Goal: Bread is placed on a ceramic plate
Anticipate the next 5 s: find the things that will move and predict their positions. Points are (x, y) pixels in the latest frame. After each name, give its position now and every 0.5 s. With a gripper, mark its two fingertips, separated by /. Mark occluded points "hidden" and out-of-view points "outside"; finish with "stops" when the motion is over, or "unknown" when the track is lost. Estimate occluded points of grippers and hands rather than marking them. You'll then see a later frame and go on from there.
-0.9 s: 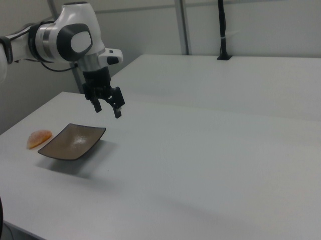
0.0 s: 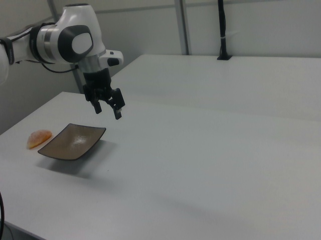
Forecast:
oval bread roll: (39, 139) (39, 139) (39, 139) (39, 139) (39, 139) (39, 139) (39, 139) (39, 139) (40, 137) (42, 125) (45, 109)
gripper: (120, 119)/(101, 113) (112, 113)/(94, 108) (83, 104)/(67, 97) (58, 114)/(41, 107) (38, 120)/(22, 114) (39, 126)/(23, 121) (45, 131)/(30, 126) (44, 135)/(30, 131) (42, 135)/(38, 134) (41, 119)/(37, 118) (47, 106)/(43, 105)

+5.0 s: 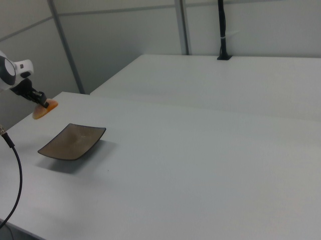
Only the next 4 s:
oval bread roll: (45, 109) (57, 126) (67, 141) (69, 143) stops
gripper: (47, 106)/(43, 105) (64, 123)/(60, 123) (72, 139)/(63, 138) (74, 134)/(59, 133) (81, 128)/(66, 128) (91, 125)/(72, 128) (112, 126)/(94, 125) (121, 117)/(102, 112) (124, 118)/(104, 113)

